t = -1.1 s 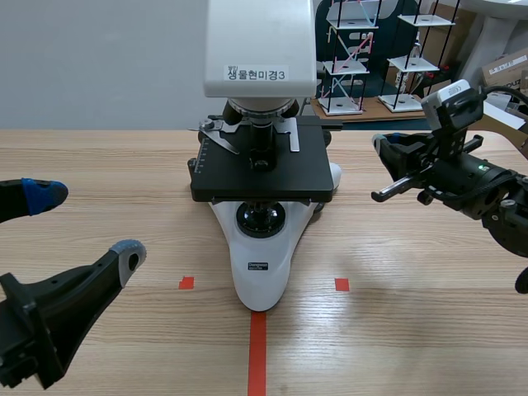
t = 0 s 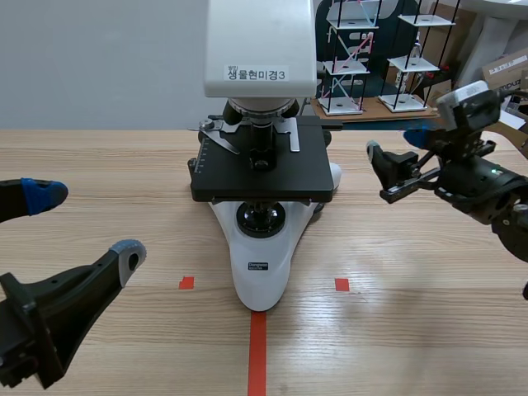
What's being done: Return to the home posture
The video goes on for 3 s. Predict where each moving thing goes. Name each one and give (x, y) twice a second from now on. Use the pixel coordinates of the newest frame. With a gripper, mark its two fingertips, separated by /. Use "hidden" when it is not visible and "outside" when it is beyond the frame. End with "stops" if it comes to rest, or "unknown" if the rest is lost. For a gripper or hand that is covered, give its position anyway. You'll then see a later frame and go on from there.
robot's right gripper: (375, 147)/(412, 133) (425, 179)/(495, 145) (440, 222)/(522, 163) (435, 259)/(515, 193) stops

